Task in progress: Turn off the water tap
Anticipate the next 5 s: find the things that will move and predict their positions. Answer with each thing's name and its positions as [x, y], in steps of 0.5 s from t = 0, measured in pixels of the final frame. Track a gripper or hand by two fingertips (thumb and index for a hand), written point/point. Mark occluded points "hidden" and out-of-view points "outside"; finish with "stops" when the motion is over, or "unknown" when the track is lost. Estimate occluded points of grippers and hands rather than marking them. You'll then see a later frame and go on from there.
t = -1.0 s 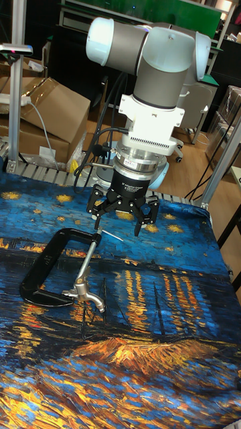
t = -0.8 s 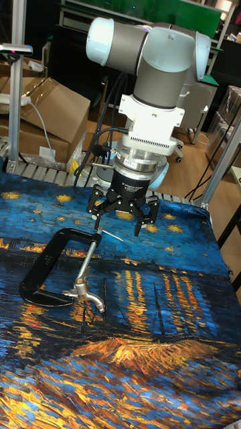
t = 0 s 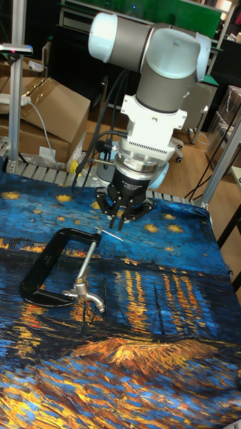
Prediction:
black two-finger gripper: [111, 228]/[119, 230] [114, 227]/[116, 228] [110, 232]/[113, 233] [108, 238]/[111, 239] [104, 237]/[107, 238] [95, 235]/[98, 236] [86, 249]/[89, 249] [80, 265]/[83, 265] [82, 274]/[85, 275] [86, 275]/[89, 276] [91, 275]/[94, 276]
human hand: outside outside outside outside outside [229, 292]/[227, 281] [162, 261]/[154, 250] [110, 239]/[99, 230] [106, 239]/[98, 232] [109, 239]/[100, 233] [112, 240]/[102, 234]

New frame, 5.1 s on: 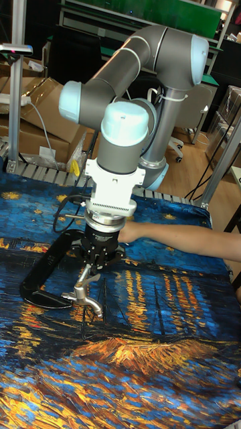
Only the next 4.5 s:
silver water tap: [83, 296] [81, 299] [81, 301] [79, 302] [78, 303] stops
black C-clamp: [63, 269] [65, 271] [65, 272] stops
black two-finger gripper: [92, 275]/[95, 276] [93, 281]/[96, 281] [93, 289]/[96, 290] [91, 291]/[94, 292] [89, 284]/[92, 285] [87, 264]/[90, 265] [75, 250]/[78, 251] [69, 244]/[72, 245] [69, 243]/[72, 244] [71, 245]/[74, 246]
human hand: [112, 240]/[102, 234] [116, 243]/[107, 236] [116, 244]/[107, 237] [117, 244]/[107, 237] [117, 244]/[108, 238] [117, 244]/[108, 238] [114, 247]/[106, 241] [113, 266]/[100, 261] [90, 283]/[75, 284] [103, 267]/[93, 262]

